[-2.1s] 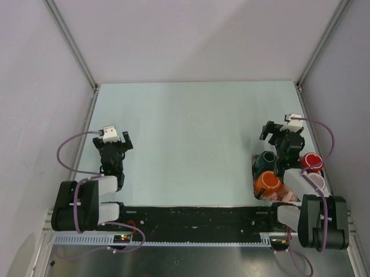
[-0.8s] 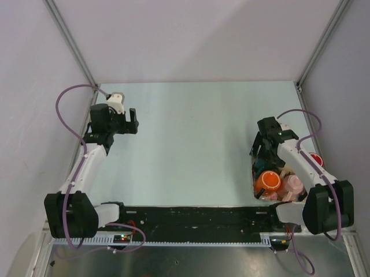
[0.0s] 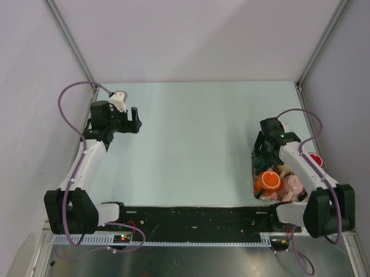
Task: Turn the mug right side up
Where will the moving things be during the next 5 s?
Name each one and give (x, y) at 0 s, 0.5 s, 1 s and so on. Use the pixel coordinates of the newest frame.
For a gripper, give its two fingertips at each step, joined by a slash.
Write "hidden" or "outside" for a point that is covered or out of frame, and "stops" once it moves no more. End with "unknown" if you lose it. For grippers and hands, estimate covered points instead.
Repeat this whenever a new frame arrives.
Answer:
dark green mug: (263, 160) (243, 136) (211, 108) (196, 108) (186, 111) (147, 120) (117, 131) stops
orange mug: (268, 184) (268, 184) (268, 184) (268, 184) (268, 184) (268, 184) (268, 184) (268, 184) (268, 184) (267, 182) (264, 175)
robot's left gripper: (124, 121)/(141, 123) (161, 112)/(174, 121) (183, 107)/(190, 116) (190, 105)/(191, 106) (185, 109)/(185, 109) (158, 122)/(158, 122) (123, 131)/(123, 131) (119, 132)/(126, 134) (106, 115)/(124, 121) (108, 110)/(128, 117) (110, 111)/(129, 118)
robot's right gripper: (258, 156)/(275, 161) (246, 133)/(262, 138) (208, 106)/(219, 105) (193, 108)/(202, 107) (191, 114)/(205, 114) (202, 119)/(218, 120) (229, 131)/(250, 134) (240, 135)/(262, 140) (259, 150)/(280, 161) (261, 175)/(279, 189) (253, 168)/(271, 179)

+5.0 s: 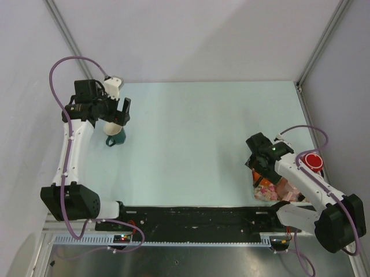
orange mug: (264, 175) (264, 175) (265, 175) hidden (223, 120) (187, 99) (176, 97) (155, 88) (146, 92) (142, 104) (140, 107)
robot's left gripper: (110, 111)/(129, 118) (112, 112)/(130, 119) (113, 112)/(131, 119) (119, 108)/(137, 115) (162, 107)/(171, 116) (172, 97)/(177, 105) (178, 102)/(178, 102) (157, 96)/(157, 97) (142, 105)/(143, 105) (144, 113)/(144, 113) (140, 108)/(148, 113)
robot's right gripper: (254, 168)/(271, 180) (253, 177)/(265, 184) (261, 178)/(262, 179) (256, 166)/(258, 167) (221, 125)/(222, 125) (183, 114)/(184, 114) (175, 113)/(180, 115) (188, 128)/(206, 131) (205, 137)/(226, 139) (209, 138)/(230, 141) (224, 136)/(245, 141)

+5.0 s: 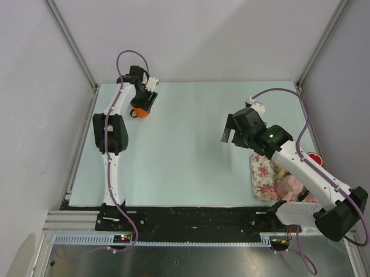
round beige mug: (286, 164) (286, 164) (286, 164) (286, 164) (285, 164) (282, 164) (272, 165) (268, 163) hidden hidden (238, 110)
robot's left gripper: (139, 107)/(149, 112) (135, 92)/(150, 98) (130, 83)/(147, 92) (134, 85)/(150, 94) (134, 86)/(150, 94) (134, 87)/(150, 96) (134, 87)/(150, 96) (135, 88)/(151, 97) (136, 88)/(151, 97) (137, 89)/(152, 98) (159, 82)/(169, 90)
robot's right gripper: (226, 136)/(247, 141) (274, 147)/(294, 157) (283, 169)/(294, 176) (279, 164)/(294, 172) (281, 156)/(301, 167) (273, 156)/(293, 163) (262, 156)/(282, 162) (260, 160)/(278, 167) (259, 172)/(270, 177) (261, 171)/(264, 173) (230, 120)/(233, 121)

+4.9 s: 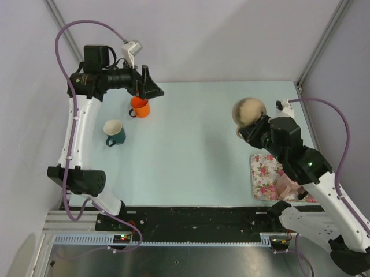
round beige mug: (249, 114) (196, 92) (189, 86) (178, 90) (145, 127) (141, 134) stops
tall pink mug: (290, 184) (290, 184) (290, 184) (290, 184) (290, 184) (290, 184) (290, 184) (290, 184) (288, 183) (285, 179) (284, 178)
robot's left gripper: (152, 85)/(164, 92) (178, 81)/(183, 90) (183, 83)/(185, 87) (183, 91)/(183, 91) (156, 127)/(156, 127) (148, 142)/(148, 142) (143, 133)/(153, 140) (135, 113)/(150, 124) stops
robot's right gripper: (241, 130)/(244, 131) (191, 110)/(193, 110) (183, 106)/(185, 106) (177, 105)/(190, 108) (188, 133)/(207, 136) (213, 134)/(234, 138) (241, 137)/(263, 144) (292, 161)/(306, 181) (286, 168)/(298, 188) (268, 159)/(281, 176) (270, 167)/(284, 182)

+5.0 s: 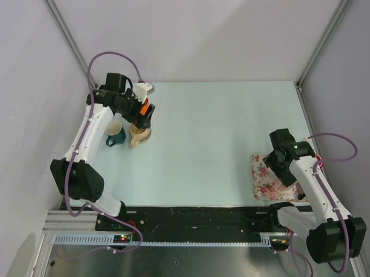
tall pink mug: (284, 178) (284, 178) (284, 178) (284, 178) hidden (242, 120) (193, 96) (182, 94) (154, 86) (118, 103) (97, 115)
robot's left gripper: (135, 115)/(149, 126) (134, 113)/(148, 124) (135, 113)/(149, 124) (133, 113)/(147, 124) (134, 109)/(149, 119) (154, 101)/(165, 110) (174, 102)/(176, 111) (177, 99)/(177, 100) (155, 91)/(156, 91) (93, 106)/(94, 106) (100, 118)/(101, 119)
robot's right gripper: (270, 167)/(284, 182) (276, 175)/(288, 189) (277, 177)/(285, 187) (277, 180)/(279, 182) (268, 166)/(270, 168) (233, 129)/(235, 130) (183, 112)/(185, 112) (174, 108)/(175, 108) (174, 115)/(190, 118) (184, 126)/(203, 127) (192, 130)/(212, 130)

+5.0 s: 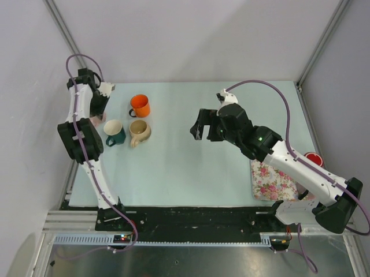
robot's left gripper: (100, 118)/(101, 119) (101, 122)/(107, 124) (93, 105)/(106, 110) (91, 93)/(108, 99) (103, 92)/(120, 100) (105, 93)/(121, 100) (105, 93)/(121, 100) (106, 93)/(122, 100) (106, 92)/(123, 100) (129, 91)/(144, 101) (148, 93)/(160, 100)
robot's right gripper: (192, 130)/(212, 130) (195, 130)/(215, 130) (232, 125)/(253, 133) (300, 164)/(314, 184) (302, 179)/(309, 200) (300, 180)/(306, 201) (286, 175)/(294, 192) (295, 181)/(300, 193) (301, 183)/(301, 186) (308, 157)/(310, 160) (220, 107)/(222, 107)

